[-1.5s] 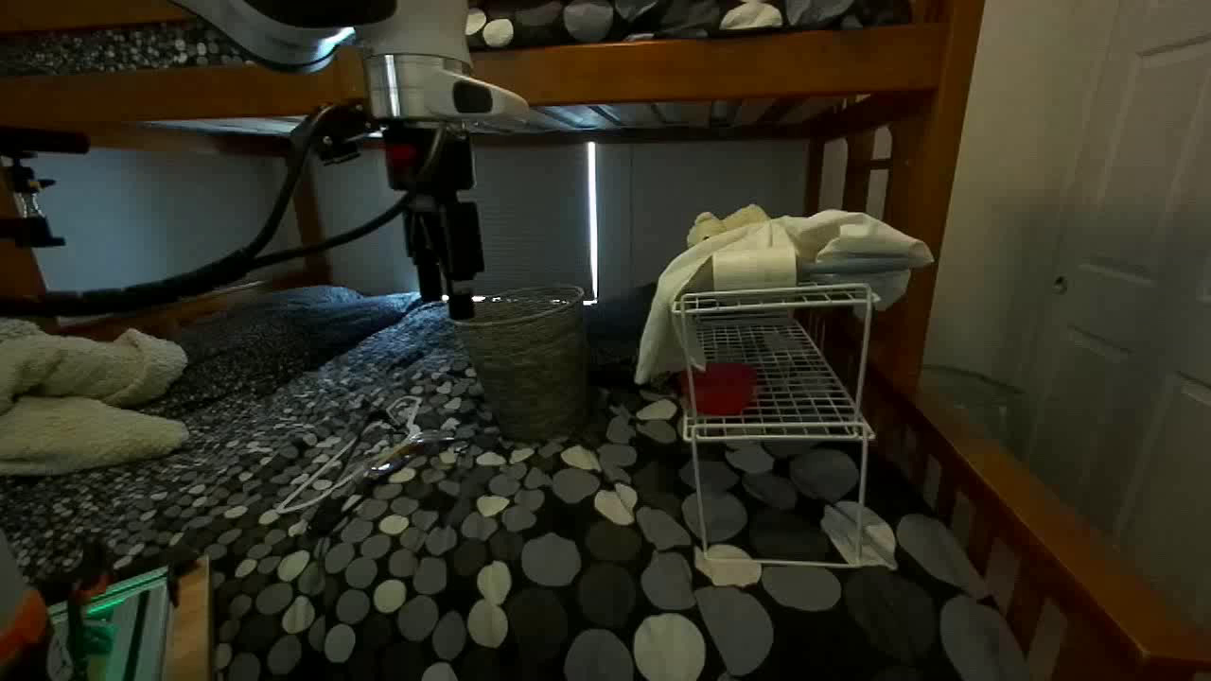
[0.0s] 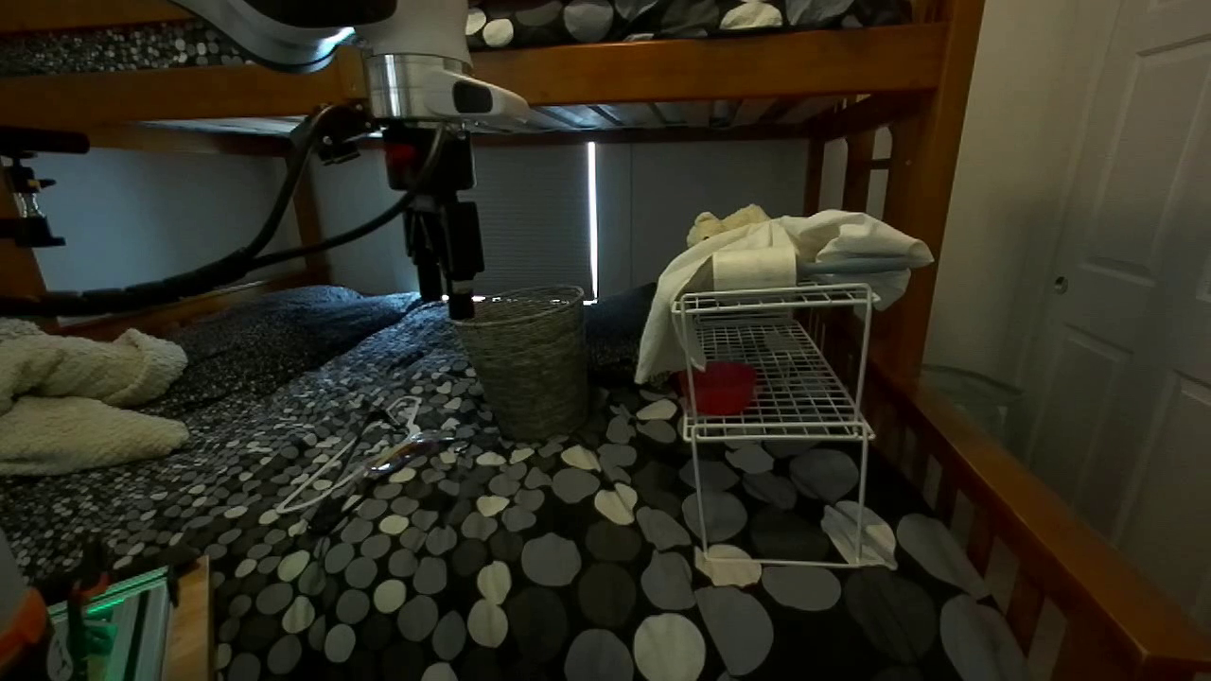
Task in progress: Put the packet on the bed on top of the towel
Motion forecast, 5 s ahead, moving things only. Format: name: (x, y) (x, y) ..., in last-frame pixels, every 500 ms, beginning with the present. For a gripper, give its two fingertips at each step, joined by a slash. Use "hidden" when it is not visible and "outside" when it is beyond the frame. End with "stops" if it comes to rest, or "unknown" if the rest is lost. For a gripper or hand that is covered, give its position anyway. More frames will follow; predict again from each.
gripper: (465, 318)/(435, 302) (463, 312)/(431, 296) (356, 326)/(319, 303) (323, 339)/(286, 314) (358, 376)/(317, 355) (400, 439)/(359, 424) (395, 443)/(355, 427) (402, 437)/(368, 421) (391, 449)/(374, 440) (399, 455)/(381, 445) (396, 452)/(391, 449)

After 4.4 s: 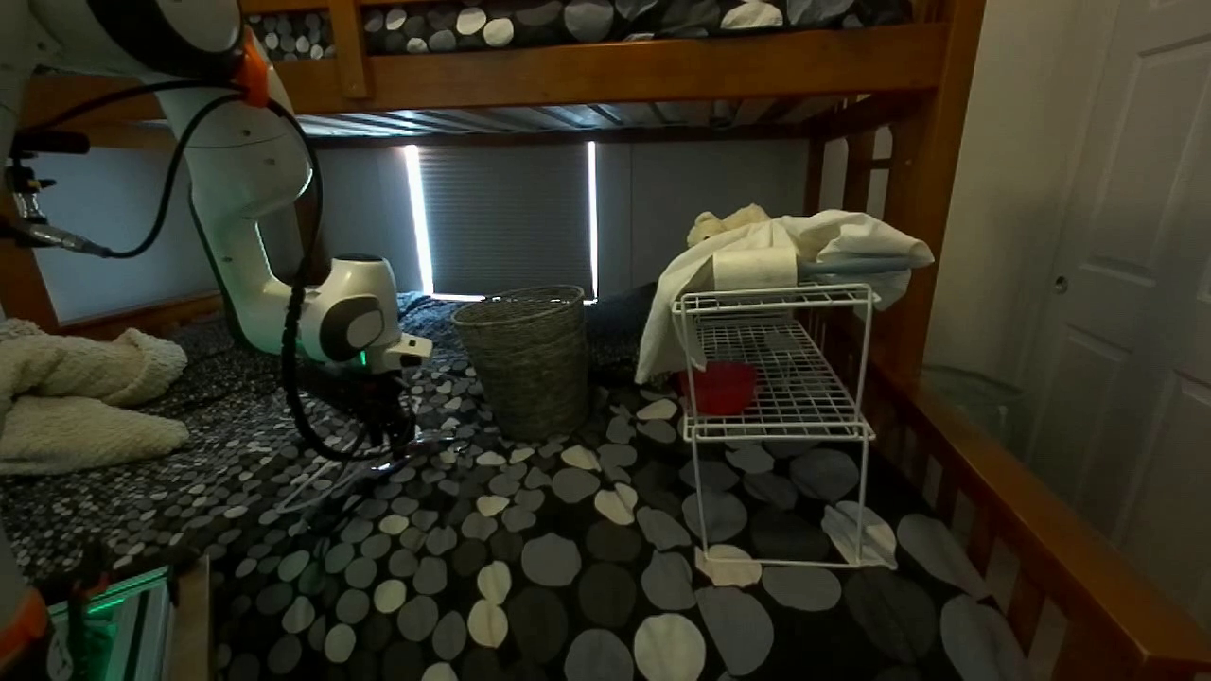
shiny snack packet: (407, 452) (410, 449) (428, 428) (440, 406) (476, 382) (537, 331) (637, 233) (677, 195) (732, 180) (750, 208) (759, 233)
gripper: (401, 454)/(380, 442) (394, 454)/(390, 451) (417, 430)/(415, 429) (425, 411)/(423, 409) (461, 394)/(459, 392) (524, 344)/(522, 341) (621, 238)/(620, 235) (657, 205)/(656, 201) (713, 178)/(712, 174) (750, 210)/(748, 199) (750, 159)/(739, 129)

